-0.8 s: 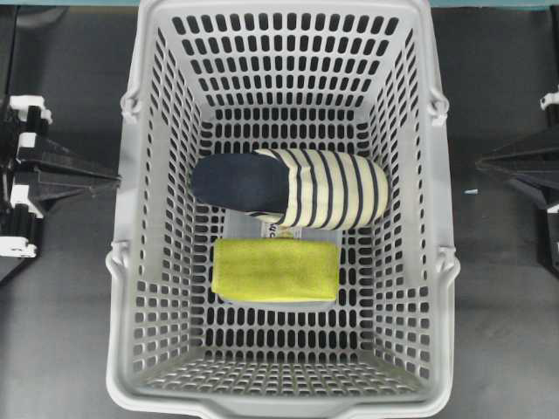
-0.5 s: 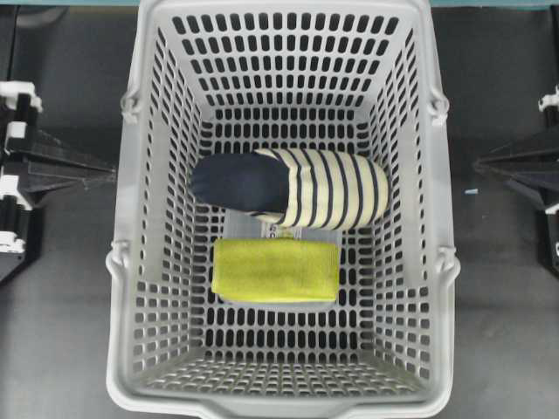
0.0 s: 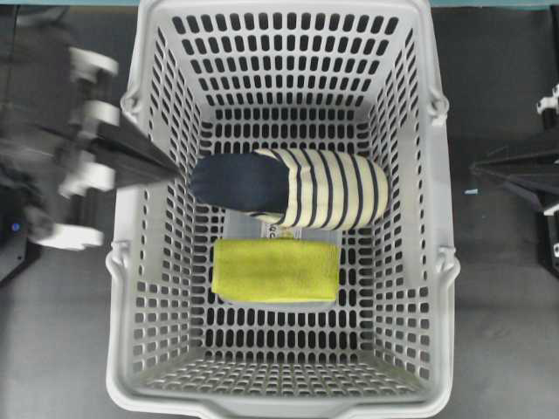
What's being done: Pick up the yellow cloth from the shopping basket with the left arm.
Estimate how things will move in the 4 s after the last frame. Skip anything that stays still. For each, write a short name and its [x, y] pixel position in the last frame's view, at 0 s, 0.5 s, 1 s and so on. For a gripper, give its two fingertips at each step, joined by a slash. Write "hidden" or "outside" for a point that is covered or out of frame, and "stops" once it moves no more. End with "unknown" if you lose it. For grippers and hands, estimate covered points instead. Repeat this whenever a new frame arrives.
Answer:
yellow cloth: [275, 271] [275, 271] [275, 271] [274, 271] [275, 264] [285, 237] [288, 213] [284, 216] [280, 218]
left gripper: [181, 170]/[180, 176] [262, 197]/[250, 254] [268, 222]/[260, 268] [272, 248]/[268, 281] [272, 252]/[270, 270] [278, 227]/[276, 243] [280, 204]/[277, 220] [278, 207]/[276, 223] [274, 210]/[272, 225]
right gripper: [470, 165]/[470, 170] [476, 162]/[476, 167] [478, 161]/[478, 167] [479, 161]/[479, 167] [480, 161]/[480, 167] [485, 158]/[485, 164] [491, 157]/[491, 162] stops

